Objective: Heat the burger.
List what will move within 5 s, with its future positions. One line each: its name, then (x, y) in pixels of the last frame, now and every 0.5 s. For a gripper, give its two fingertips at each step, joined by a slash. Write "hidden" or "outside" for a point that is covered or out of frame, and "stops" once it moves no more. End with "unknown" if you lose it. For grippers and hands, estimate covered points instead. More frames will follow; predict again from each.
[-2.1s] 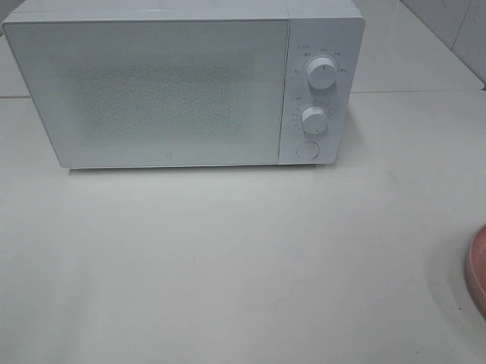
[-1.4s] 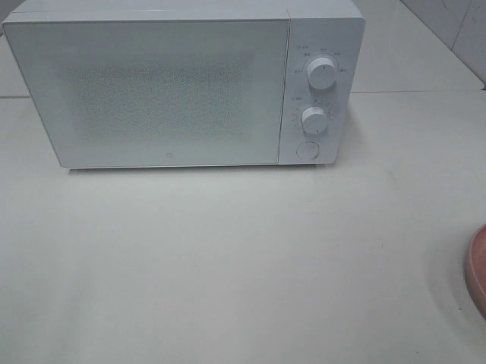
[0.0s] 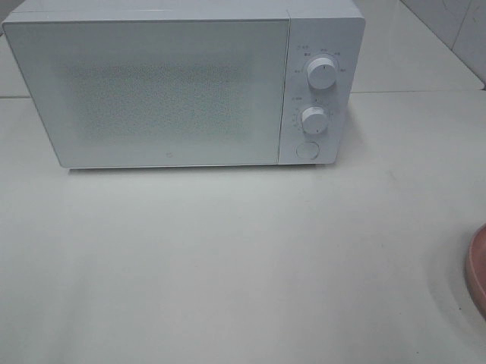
black robot gripper: outside outside (451, 85)/(450, 99) (441, 96)/(438, 110) (422, 116)/(420, 127) (374, 138)/(378, 140) (348, 139)/(353, 139) (345, 140)/(350, 141) (356, 144)/(360, 148) (351, 149)/(352, 155) (357, 171)/(358, 177)

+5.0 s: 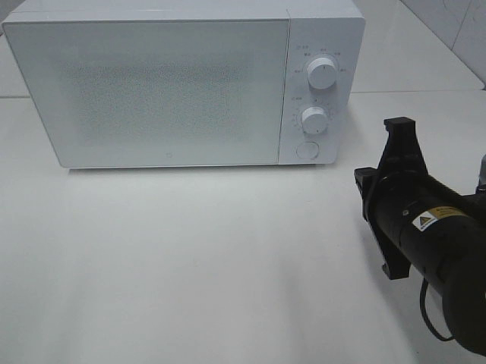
white microwave door: (155, 94) (155, 94) (155, 94) (155, 94) (155, 94) (155, 94) (155, 94) (153, 103) (133, 133) (97, 166) (69, 182)
black robot gripper: (357, 171)/(358, 177) (336, 178)/(336, 184) (327, 155)/(327, 161) (316, 148)/(316, 154) (306, 147)/(306, 152) (304, 145)/(304, 150) stops

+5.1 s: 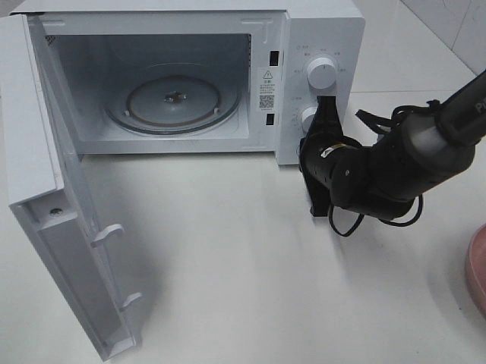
black robot gripper: (303, 141)/(303, 146) (294, 152)/(294, 159) (283, 168)/(288, 171) (281, 206)/(304, 209) (345, 253)/(374, 246) (391, 258)/(414, 252) (438, 264)/(454, 257) (472, 270)/(484, 263) (457, 280)/(484, 271) (449, 295)/(484, 283) (452, 305)/(484, 293)

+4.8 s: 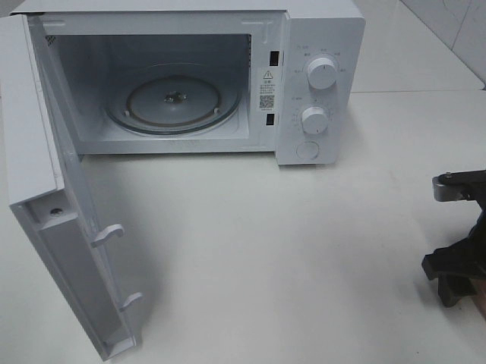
pink plate: (484, 277) hidden hidden hidden hidden hidden hidden (484, 241) (484, 235) (478, 230) (455, 233)
black robot gripper: (447, 305)/(484, 292) (459, 305)/(484, 295) (471, 306)/(484, 299) (482, 305)/(484, 300) (484, 298)/(484, 292) (484, 288)/(484, 281) (484, 286)/(484, 279) (484, 287)/(484, 279) (484, 288)/(484, 278) (484, 272)/(484, 259) (476, 249)/(479, 233)

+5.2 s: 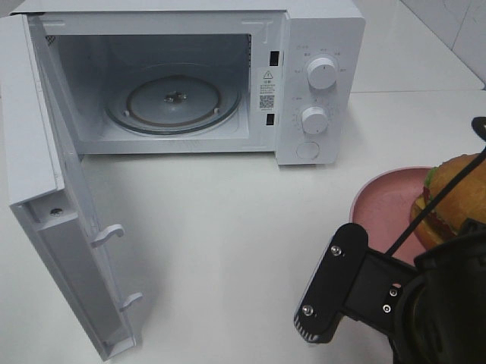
pink plate: (443, 235) (430, 240) (384, 231) (333, 221) (306, 210) (294, 202) (289, 199) (274, 197) (259, 190) (243, 181) (222, 173)
burger: (469, 208) (451, 209) (391, 197) (338, 182) (303, 167) (284, 159) (276, 158) (262, 157) (250, 150) (236, 140) (218, 131)
black robot gripper: (471, 241)/(474, 224) (460, 246)/(463, 229) (407, 235)/(409, 218) (366, 223)/(367, 207) (338, 201)/(337, 186) (326, 183)/(324, 169) (324, 173)/(323, 160) (316, 165)/(315, 152) (307, 157)/(305, 145) (292, 149)/(291, 137) (272, 140)/(271, 128)

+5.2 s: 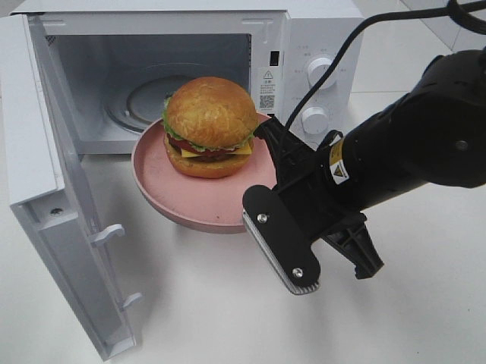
pink plate: (213, 169) (203, 154) (193, 142) (182, 127) (172, 117) (163, 104) stops
burger: (210, 127) (203, 115) (195, 105) (187, 94) (180, 85) (172, 76) (167, 74) (168, 73) (167, 73) (164, 76) (163, 77)
black robot gripper: (264, 136)/(263, 125) (246, 119)/(244, 108) (230, 106)/(228, 96) (216, 93)/(215, 83) (203, 85)/(201, 74) (188, 77)/(187, 66) (183, 78)/(181, 68) (181, 78)/(180, 69) (182, 81)/(180, 69) (182, 86)/(181, 70) (182, 89)/(181, 71)

